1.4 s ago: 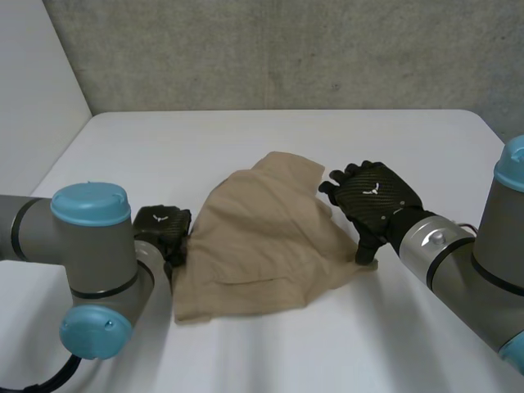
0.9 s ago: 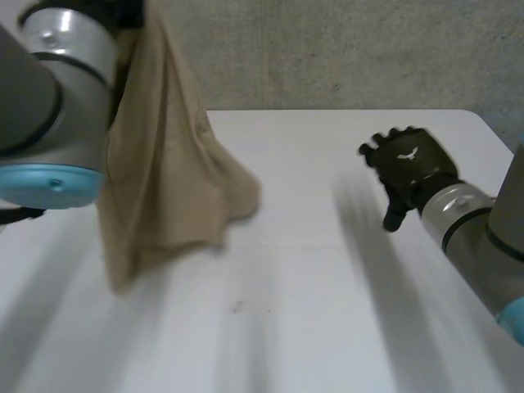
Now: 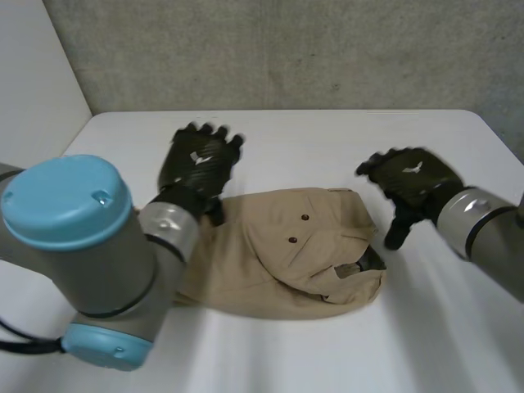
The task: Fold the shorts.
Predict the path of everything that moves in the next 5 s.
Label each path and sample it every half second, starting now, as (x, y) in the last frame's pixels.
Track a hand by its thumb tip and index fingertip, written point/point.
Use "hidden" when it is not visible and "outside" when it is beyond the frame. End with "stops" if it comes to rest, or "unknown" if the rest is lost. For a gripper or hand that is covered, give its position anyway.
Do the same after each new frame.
tan shorts: (264, 254) (264, 254) (242, 151) (256, 178) (270, 221) (266, 217) (261, 216) (257, 216) (260, 217) (260, 217) (264, 215)
left black-gloved robot hand: (218, 222)/(239, 139) (169, 254)/(183, 208) outside (176, 144)/(183, 123) (189, 195)/(199, 158) (212, 279)/(225, 218) (199, 297)/(207, 230) (154, 246)/(152, 190) (161, 287)/(176, 223) (171, 315)/(188, 262) (163, 287)/(176, 251)
right black-gloved robot hand: (391, 246)/(358, 172) (338, 296)/(308, 246) (438, 108)/(424, 78) (422, 100)/(413, 76) (382, 181)/(368, 148) (378, 242)/(357, 196) (373, 272)/(350, 225) (373, 259)/(351, 221) (380, 250)/(371, 228) (378, 254)/(369, 233) (382, 255)/(372, 233)

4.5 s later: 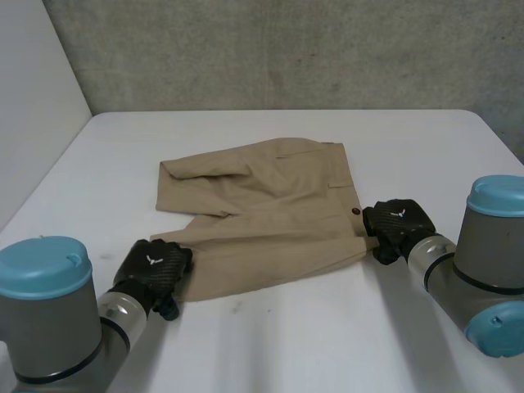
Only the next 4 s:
tan shorts: (260, 217) (264, 215) (270, 218) (284, 246) (298, 175) (285, 67) (284, 174) (280, 207) (275, 200)
left black-gloved robot hand: (171, 315)/(188, 262) (163, 287)/(176, 251) (159, 267)/(166, 244) (166, 274)/(171, 254) (170, 278)/(174, 260) (119, 67)/(121, 46) (153, 210)/(155, 191) (181, 217)/(180, 200) (180, 195)/(178, 178)
right black-gloved robot hand: (378, 254)/(369, 233) (382, 255)/(372, 233) (390, 258)/(379, 235) (415, 268)/(396, 242) (430, 274)/(407, 246) (439, 47)/(431, 21) (414, 204)/(399, 167) (373, 283)/(359, 237) (367, 269)/(360, 237)

